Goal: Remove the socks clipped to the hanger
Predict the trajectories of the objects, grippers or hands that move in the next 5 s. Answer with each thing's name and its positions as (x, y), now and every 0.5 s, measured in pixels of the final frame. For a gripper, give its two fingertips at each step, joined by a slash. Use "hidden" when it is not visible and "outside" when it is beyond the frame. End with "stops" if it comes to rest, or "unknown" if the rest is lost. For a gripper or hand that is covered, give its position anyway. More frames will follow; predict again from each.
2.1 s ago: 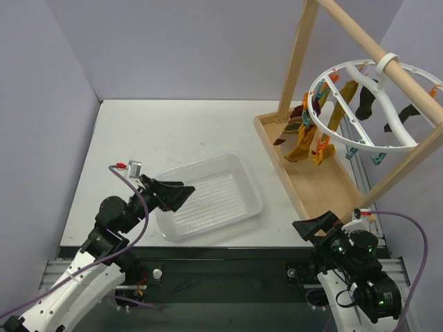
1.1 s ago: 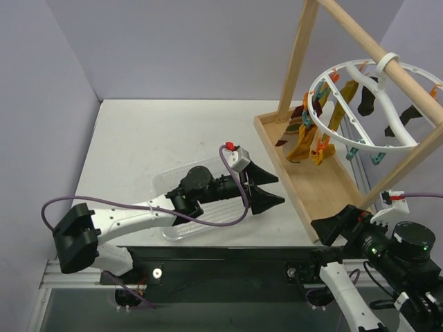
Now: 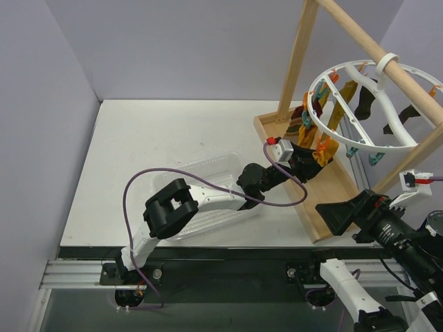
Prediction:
orange sock: (325, 151) (315, 162) (315, 168) (324, 177) (333, 181) (334, 184) (335, 185) (309, 183) (248, 173) (216, 175) (215, 188)
orange sock: (306, 140) (303, 142) (302, 144) (303, 145) (307, 146) (310, 145) (312, 149) (311, 151) stops
striped beige sock: (294, 127) (293, 129) (291, 129) (293, 130) (292, 133) (297, 135) (297, 137) (296, 140) stops
striped beige sock: (308, 126) (307, 127) (306, 130) (307, 129) (307, 130) (309, 130) (309, 133) (307, 135) stops
dark sock: (365, 100) (368, 98) (367, 98) (366, 99) (361, 96) (369, 93) (366, 92) (363, 92) (359, 93) stops
dark sock: (401, 118) (401, 118) (403, 118) (406, 116) (408, 107) (402, 112) (401, 110) (402, 106) stops
robot's left gripper: (329, 151)/(332, 157) (318, 169)/(318, 169) (321, 180)/(321, 180) (328, 187)/(328, 187) (337, 194)/(337, 194) (338, 196)/(338, 196) (337, 197)/(337, 197) (319, 205)/(319, 205) (237, 174)/(237, 174) (202, 179)/(221, 184) (253, 169)/(269, 185)
robot's right gripper: (318, 205)/(342, 207) (318, 195)/(344, 199) (321, 170)/(345, 175) (322, 158)/(344, 165) (320, 152)/(341, 156) (318, 149)/(341, 150) (336, 150)/(341, 150) (342, 151)/(346, 152) (341, 152)/(346, 153) (338, 152)/(342, 153) (337, 152)/(341, 153)

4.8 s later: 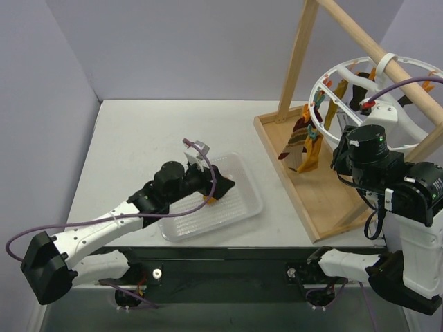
orange sock: (310, 154) (310, 154) (312, 155) (316, 160) (320, 175) (327, 185) (331, 187) (332, 188) (333, 190) (334, 192) (246, 178)
striped beige sock: (295, 142) (295, 141) (296, 140) (299, 141) (303, 142) (309, 143) (311, 143) (311, 146) (310, 149) (310, 151) (307, 161)
striped beige sock: (306, 139) (305, 137) (306, 136) (306, 136) (306, 136) (307, 138) (307, 139) (307, 141) (306, 143) (305, 145) (300, 151)
olive sock: (316, 110) (316, 111) (315, 111) (313, 112) (309, 117) (306, 120) (305, 121) (307, 121) (306, 121) (305, 122) (302, 127)
olive sock: (336, 104) (334, 105) (332, 106) (331, 106) (329, 106) (322, 109) (320, 111) (321, 111) (321, 111) (320, 111) (312, 117)
dark sock: (359, 92) (359, 94) (357, 94) (353, 93) (349, 92) (343, 96) (340, 96) (341, 96) (340, 96) (342, 97) (332, 99)
dark sock: (403, 104) (402, 104) (401, 104) (399, 104) (393, 105) (385, 101) (386, 98) (387, 96) (385, 96) (383, 97) (371, 100)
robot's left gripper: (219, 174)/(235, 183) (280, 151)/(295, 169) (306, 151)/(318, 168) (316, 165)/(317, 166) (324, 181)/(324, 182) (331, 192)/(332, 193) (335, 191)/(335, 192) (335, 192)/(336, 194) (336, 194)/(337, 195) (336, 195)/(337, 197) (251, 184)/(252, 185)
robot's right gripper: (337, 152)/(342, 153) (336, 152)/(341, 153) (336, 153)/(340, 153) (331, 158)/(343, 160) (324, 184)/(350, 187) (316, 165)/(336, 167) (321, 149)/(340, 152) (323, 150)/(342, 152) (326, 154)/(340, 155) (335, 153)/(341, 153) (341, 155)/(347, 156)

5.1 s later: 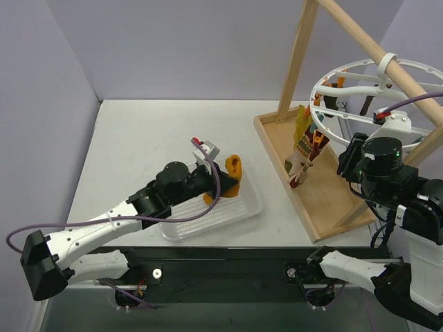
orange sock: (233, 176) (205, 213) (199, 211) stops
striped beige sock: (307, 163) (305, 167) (305, 168) (306, 167) (308, 168) (311, 171) (318, 195) (316, 189) (313, 196) (310, 198) (310, 197)
striped beige sock: (300, 152) (300, 156) (292, 161) (296, 158) (299, 158) (302, 158) (305, 156) (306, 157) stops
olive sock: (302, 127) (300, 129) (294, 133) (297, 131) (294, 130) (295, 130) (301, 134) stops
olive sock: (311, 118) (308, 120) (300, 122) (300, 122) (298, 122) (298, 122) (304, 122) (303, 124) stops
dark sock: (331, 100) (332, 99) (321, 104) (318, 102) (316, 103) (317, 103) (331, 104) (324, 106) (322, 106) (325, 106) (326, 105)
dark sock: (369, 100) (368, 101) (353, 98) (358, 100) (357, 101) (351, 101) (369, 102) (362, 100) stops
robot's left gripper: (237, 180)/(238, 181) (200, 187)/(219, 195) (231, 183)/(245, 199) (282, 173)/(295, 196) (306, 167)/(320, 186) (315, 175)/(315, 175) (323, 191)/(323, 192) (322, 198)/(322, 198) (318, 200)/(318, 200) stops
robot's right gripper: (343, 156)/(349, 157) (341, 158)/(347, 159) (342, 157)/(348, 159) (342, 157)/(348, 159) (343, 159)/(349, 160) (343, 162)/(349, 163) (332, 181)/(359, 186) (327, 201)/(345, 200) (316, 167)/(336, 170) (310, 152)/(331, 156) (306, 144)/(323, 147)

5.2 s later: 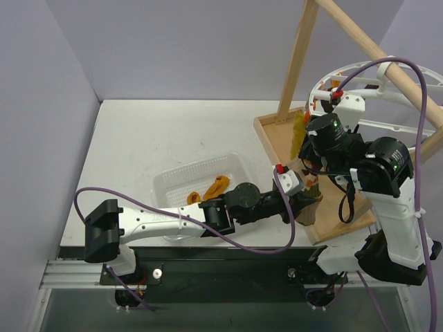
striped beige sock: (309, 196) (306, 205) (274, 197) (232, 185) (208, 184) (210, 191) (215, 192) stops
striped beige sock: (304, 160) (304, 161) (302, 162) (304, 168) (304, 170) (303, 168) (304, 169) (303, 171) (306, 176) (309, 182) (309, 191)
olive sock: (300, 137) (300, 139) (300, 140) (302, 145) (300, 148) (299, 147) (298, 147) (296, 149) (299, 150) (300, 152) (301, 157)
olive sock: (302, 126) (302, 127) (302, 127) (301, 130) (300, 131) (299, 131) (297, 131) (295, 132) (296, 134) (294, 137) (293, 140)
dark sock: (327, 105) (324, 105) (321, 106) (318, 107) (315, 109) (313, 109) (311, 110) (308, 111) (306, 112) (302, 114) (300, 117)
dark sock: (362, 100) (361, 99) (359, 99) (355, 100) (350, 100) (346, 100) (344, 101) (340, 101) (337, 100) (332, 102) (329, 102)
robot's left gripper: (315, 199)/(315, 199) (313, 202)/(313, 202) (294, 198)/(294, 198) (220, 159)/(220, 160) (204, 167)/(216, 172) (202, 167)/(221, 173) (253, 171)/(265, 192) (294, 157)/(300, 185) (313, 158)/(318, 180) (317, 184)/(317, 184) (312, 200)/(312, 200)
robot's right gripper: (308, 144)/(323, 147) (320, 150)/(326, 151) (318, 147)/(324, 149) (325, 154)/(331, 155) (323, 153)/(329, 154) (323, 153)/(329, 155) (323, 155)/(328, 156) (323, 157)/(329, 158) (324, 158)/(329, 159) (327, 160)/(333, 161) (320, 179)/(344, 182)

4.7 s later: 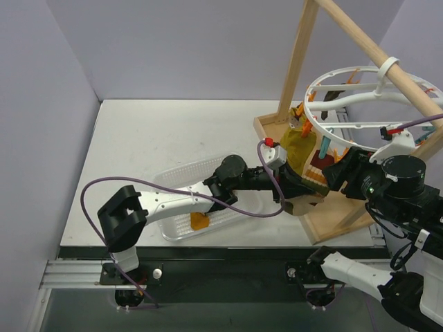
striped beige sock: (310, 185) (308, 195) (308, 201) (307, 206) (306, 208) (307, 207) (302, 218) (260, 192) (215, 184) (214, 201) (214, 201)
olive sock: (300, 154) (302, 159) (302, 160) (301, 162) (302, 162) (300, 159) (304, 160) stops
olive sock: (292, 138) (293, 141) (292, 141) (289, 142) (290, 142) (288, 141) (291, 142) stops
dark sock: (300, 116) (299, 118) (297, 119) (295, 120) (295, 120) (295, 116) (296, 118) (296, 124) (297, 125) (296, 124) (296, 121)
dark sock: (330, 102) (328, 102) (327, 104) (325, 104) (322, 104) (319, 100) (325, 104) (324, 106) (324, 106) (320, 106) (319, 104)
robot's left gripper: (315, 190)/(315, 190) (309, 204)/(309, 205) (308, 207)/(308, 208) (310, 214)/(310, 214) (310, 214)/(309, 214) (310, 214)/(310, 214) (310, 221)/(309, 222) (277, 189)/(277, 189) (222, 168)/(227, 171) (211, 169)/(224, 175) (273, 166)/(283, 189)
robot's right gripper: (325, 169)/(339, 171) (323, 185)/(346, 189) (322, 169)/(336, 174) (319, 149)/(333, 156) (318, 140)/(331, 148) (318, 138)/(328, 145) (324, 139)/(328, 142) (327, 141)/(331, 144) (327, 145)/(331, 147) (329, 147)/(332, 149) (329, 149)/(333, 151)

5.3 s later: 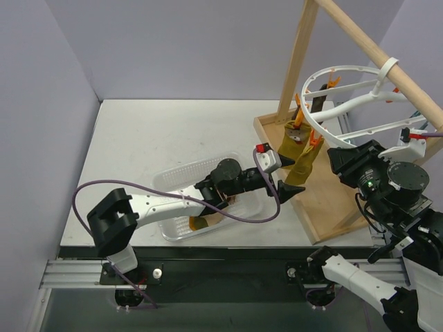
olive sock: (305, 161) (309, 167) (313, 175) (316, 185) (318, 195) (318, 196) (317, 196) (316, 196) (315, 198) (304, 216) (260, 200)
olive sock: (293, 145) (296, 147) (298, 149) (300, 150) (302, 151) (297, 157) (294, 159) (293, 159) (298, 154) (297, 154) (305, 158)
round white clip hanger: (371, 110) (373, 110) (375, 110) (376, 109) (376, 107) (378, 106) (378, 105) stops
dark sock: (296, 120) (296, 120) (298, 123) (298, 126) (298, 128) (300, 128) (301, 128) (301, 128) (303, 128) (303, 125) (304, 129)
robot's left gripper: (294, 162)/(305, 187) (307, 169)/(307, 169) (320, 197)/(320, 198) (320, 200)/(320, 201) (320, 204)/(320, 205) (318, 205)/(319, 205) (316, 205)/(316, 205) (317, 204)/(317, 205) (317, 205)/(317, 206) (315, 210)/(315, 211) (261, 185)/(261, 185)
robot's right gripper: (330, 150)/(334, 152) (331, 154)/(334, 156) (315, 177)/(337, 182) (320, 177)/(340, 181) (315, 153)/(332, 158) (306, 143)/(323, 146) (320, 161)/(339, 164) (306, 149)/(325, 152) (317, 148)/(328, 151) (329, 150)/(332, 151) (332, 153)/(336, 154)

